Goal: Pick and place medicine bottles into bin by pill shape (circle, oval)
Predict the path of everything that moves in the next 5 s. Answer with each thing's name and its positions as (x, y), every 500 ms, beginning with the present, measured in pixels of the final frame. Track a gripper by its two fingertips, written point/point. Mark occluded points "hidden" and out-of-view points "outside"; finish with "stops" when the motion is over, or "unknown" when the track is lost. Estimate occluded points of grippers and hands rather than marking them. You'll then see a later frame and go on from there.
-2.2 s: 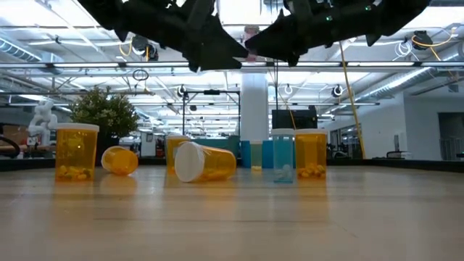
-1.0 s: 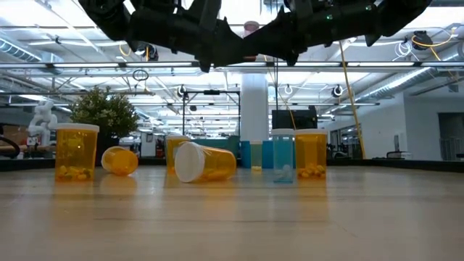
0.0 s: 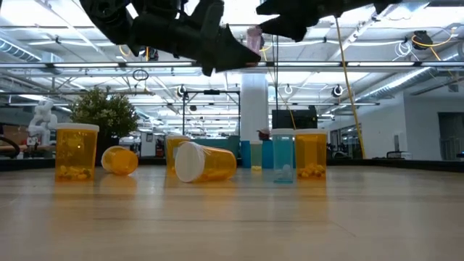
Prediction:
pink pill bottle: (253, 47) (254, 48) (254, 49) (255, 56) (262, 72) (267, 103) (268, 131) hidden hidden hidden hidden
robot's left gripper: (257, 64)/(260, 60) (259, 64)/(262, 60) (260, 64)/(262, 60) (254, 71)/(258, 65) (220, 77)/(227, 74) stops
robot's right gripper: (257, 15)/(256, 31) (250, 30)/(249, 40) (249, 32)/(249, 38) (250, 38)/(250, 44) (254, 59)/(256, 63) (262, 91)/(266, 92) (264, 126)/(268, 126) (266, 139)/(270, 138) (267, 140)/(271, 139) (269, 141)/(273, 141) (270, 143)/(274, 142)

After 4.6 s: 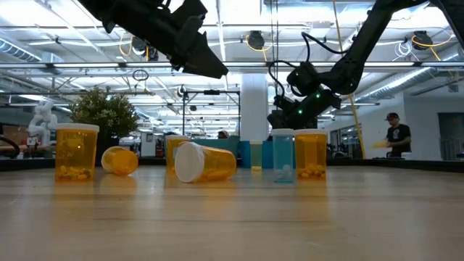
robot's right gripper: (269, 142)/(273, 142) (270, 143)/(274, 143) (270, 144)/(275, 144) (268, 130)/(277, 131) (277, 95)/(283, 98) (293, 81)/(292, 89) (314, 111)/(307, 114) (309, 122)/(303, 123) (310, 136)/(304, 137) (310, 140)/(306, 142) (307, 138)/(303, 139)

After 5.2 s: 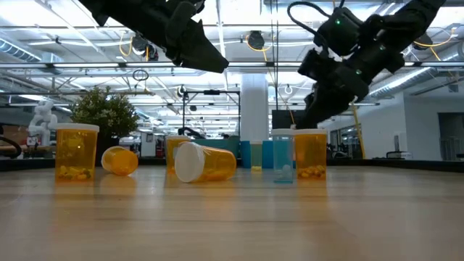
red pill bottle: (292, 141) (277, 115) (267, 91) (258, 94) (255, 112) (257, 128) (258, 138) hidden hidden hidden hidden
robot's right gripper: (298, 128)/(295, 129) (275, 100)/(275, 103) (266, 79)/(267, 82) (258, 82)/(260, 83) (252, 103)/(254, 103) (255, 126)/(258, 126) (256, 132)/(258, 131) (257, 143)/(260, 142) (258, 145)/(261, 145) (258, 147)/(261, 147) (257, 141)/(261, 141)

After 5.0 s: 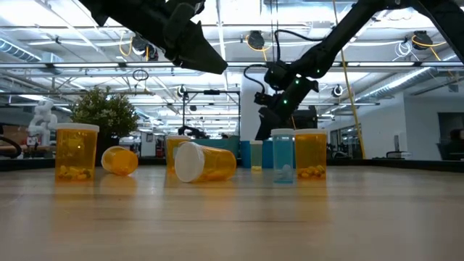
robot's left gripper: (223, 71)/(227, 67) (223, 72)/(226, 68) (217, 81)/(223, 79) (236, 92)/(244, 90) (246, 113)/(258, 112) (250, 121)/(266, 118) (248, 124)/(264, 121) (248, 129)/(264, 127) (247, 129)/(264, 127) (251, 137)/(269, 136) (254, 142)/(264, 141)
robot's right gripper: (257, 141)/(261, 141) (264, 110)/(269, 112) (293, 88)/(293, 93) (316, 93)/(312, 97) (318, 98)/(315, 100) (318, 91)/(316, 92) (317, 90)/(316, 91) (315, 86)/(313, 87) stops

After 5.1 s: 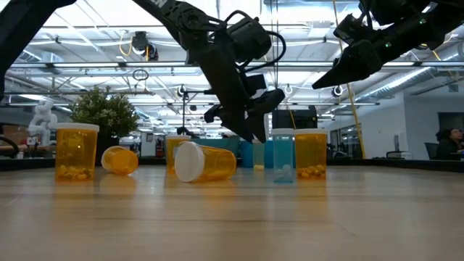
yellow pill bottle: (259, 155) (264, 138) (268, 120) (267, 108) (264, 120) (257, 133) (255, 137) (256, 141) (256, 144) hidden hidden
robot's left gripper: (255, 141)/(265, 141) (256, 141)/(265, 141) (266, 113)/(273, 112) (265, 93)/(271, 92) (261, 109)/(267, 109) (254, 122)/(260, 122) (255, 131)/(260, 132) (254, 132)/(260, 132) (253, 133)/(260, 133) stops

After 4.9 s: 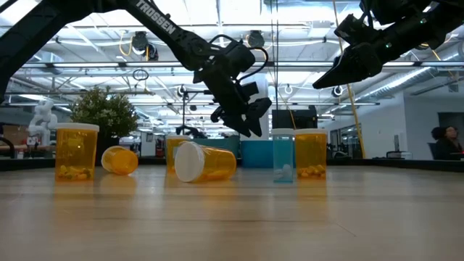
blue pill bottle: (283, 156) (283, 156) (283, 156) (283, 156) (283, 156) (283, 156) (281, 156) (276, 125) (281, 86) (274, 70) (280, 83)
robot's left gripper: (251, 135)/(262, 135) (248, 114)/(257, 114) (242, 84)/(250, 84) (222, 70)/(230, 67) (209, 67)/(215, 62) (212, 60)/(218, 54) (213, 59)/(219, 52) (207, 66)/(213, 62) (206, 70)/(212, 65) stops
robot's right gripper: (315, 86)/(314, 86) (315, 85)/(314, 86) (319, 70)/(312, 77) (310, 68)/(300, 79) (292, 92)/(279, 103) (291, 134)/(276, 139) (284, 138)/(276, 141) (278, 109)/(271, 113) (282, 73)/(278, 78) (274, 60)/(272, 64) (279, 74)/(278, 76)

